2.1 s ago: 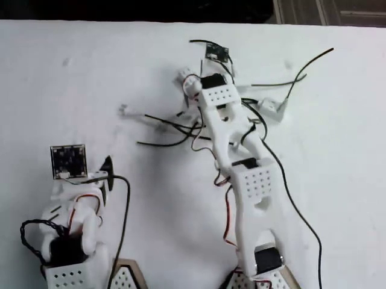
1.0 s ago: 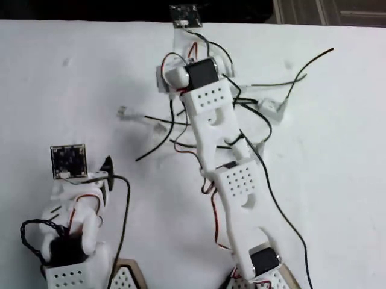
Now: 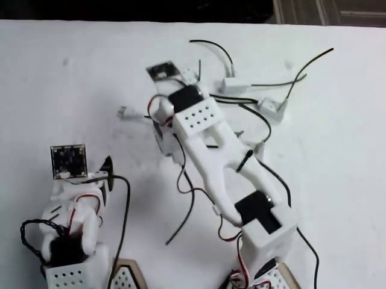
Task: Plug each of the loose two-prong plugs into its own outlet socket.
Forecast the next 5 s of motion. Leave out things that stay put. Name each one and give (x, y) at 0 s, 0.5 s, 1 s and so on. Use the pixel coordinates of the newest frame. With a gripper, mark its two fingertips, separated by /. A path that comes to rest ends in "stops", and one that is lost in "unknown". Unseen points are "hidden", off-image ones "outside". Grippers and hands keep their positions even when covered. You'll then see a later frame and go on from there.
white socket block with black cord: (174, 149) (180, 151) (187, 153) (192, 154) (192, 154) (192, 154) (190, 155) (187, 155) (179, 163) (160, 173) (151, 179)
left gripper: (107, 157)/(110, 156) (107, 157)/(110, 156) (107, 157)/(110, 156) (107, 157)/(110, 156) (112, 150)/(146, 158) (150, 143)/(176, 155) (166, 145)/(187, 156) (176, 149)/(192, 158) (172, 158)/(186, 169) (154, 168)/(168, 180) (144, 171)/(159, 184)
right gripper: (165, 152)/(182, 146) (172, 154)/(189, 148) (179, 156)/(197, 149) (203, 151)/(220, 146) (238, 170)/(253, 165) (257, 170)/(270, 169) (263, 171)/(275, 171) stops

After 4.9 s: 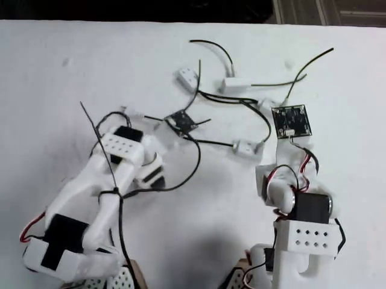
white two-prong plug with black cord: (165, 125) (165, 125) (165, 125) (165, 125) (165, 125) (165, 125) (165, 125) (165, 125) (165, 125) (165, 125) (171, 133)
left gripper: (146, 172)/(159, 185) (138, 165)/(156, 179) (106, 167)/(117, 170) (105, 171)/(114, 173) (104, 174)/(112, 176) stops
right gripper: (263, 174)/(276, 174) (262, 174)/(275, 174) (233, 170)/(247, 167) (203, 140)/(218, 138) (179, 119)/(196, 120) (173, 115)/(190, 119) (173, 108)/(189, 114) (175, 109)/(191, 114) (176, 115)/(192, 119) (168, 116)/(184, 119) (169, 125)/(183, 127)

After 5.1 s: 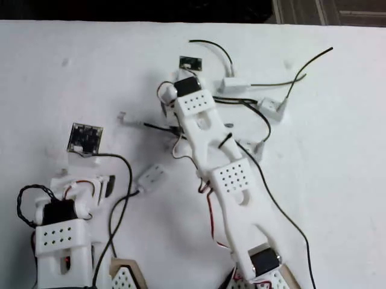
white two-prong plug with black cord: (173, 135) (174, 138) (176, 140) (176, 140) (182, 141) (188, 118) (194, 104) (192, 111) (191, 107) (198, 107) (194, 106)
right gripper: (170, 127)/(184, 129) (176, 127)/(188, 129) (180, 126)/(191, 128) (182, 125)/(191, 127) (189, 123)/(197, 125) (188, 113)/(197, 112) (190, 111)/(200, 109) (188, 120)/(200, 116) (191, 114)/(208, 109) (196, 115)/(206, 110) (192, 114)/(200, 110)

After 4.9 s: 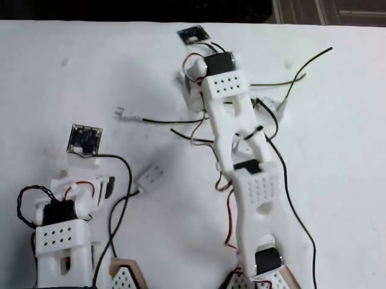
white two-prong plug with black cord: (194, 100) (194, 132) (193, 134) (192, 136) (190, 134) (187, 132) (192, 148) (207, 186) (218, 206) (205, 211) (201, 205)
right gripper: (192, 108)/(201, 104) (188, 138)/(197, 134) (188, 141)/(196, 138) (187, 143)/(196, 141) (184, 141)/(194, 139) (182, 139)/(192, 138) (191, 153)/(196, 147) (213, 188)/(211, 179) (227, 205)/(220, 197) (217, 211)/(213, 202) (210, 210)/(212, 200)

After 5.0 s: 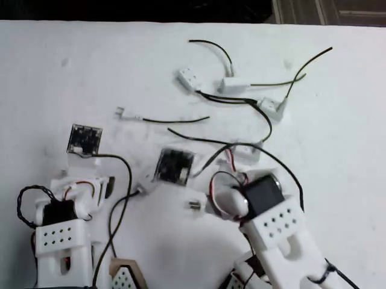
white two-prong plug with black cord: (201, 205) (202, 205) (203, 206) (203, 206) (204, 207) (203, 214) (214, 198) (235, 184) (247, 177) stops
white socket block with inserted plug: (247, 150) (247, 150) (247, 150) (247, 150) (247, 150) (247, 150) (247, 146) (248, 138) (248, 134) hidden hidden
right gripper: (210, 210)/(212, 200) (210, 209)/(214, 196) (215, 207)/(223, 194) (221, 203)/(235, 197) (222, 203)/(238, 203) (224, 205)/(239, 209) (234, 182)/(247, 184) (239, 166)/(251, 163) (240, 167)/(252, 159) (238, 174)/(253, 164) (236, 181)/(253, 169)

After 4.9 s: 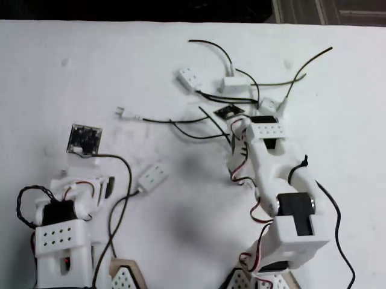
white two-prong plug with black cord: (247, 179) (247, 181) (246, 181) (243, 178) (243, 172) (244, 167) (218, 173) (176, 188) (173, 180) (170, 173) (169, 166)
left gripper: (105, 176)/(112, 178) (105, 176)/(112, 178) (105, 176)/(112, 178) (105, 176)/(112, 178) (105, 166)/(111, 167) (106, 156)/(110, 156) (110, 146)/(125, 150) (117, 137)/(150, 149) (104, 144)/(126, 152) (90, 152)/(102, 154) (80, 158)/(83, 157)
right gripper: (235, 179)/(253, 169) (237, 185)/(253, 173) (239, 179)/(255, 169) (238, 186)/(250, 176) (238, 180)/(249, 171) (238, 174)/(248, 166) (210, 179)/(221, 171) (165, 190)/(176, 182) (162, 184)/(172, 175) (159, 177)/(169, 169) (157, 173)/(166, 164)

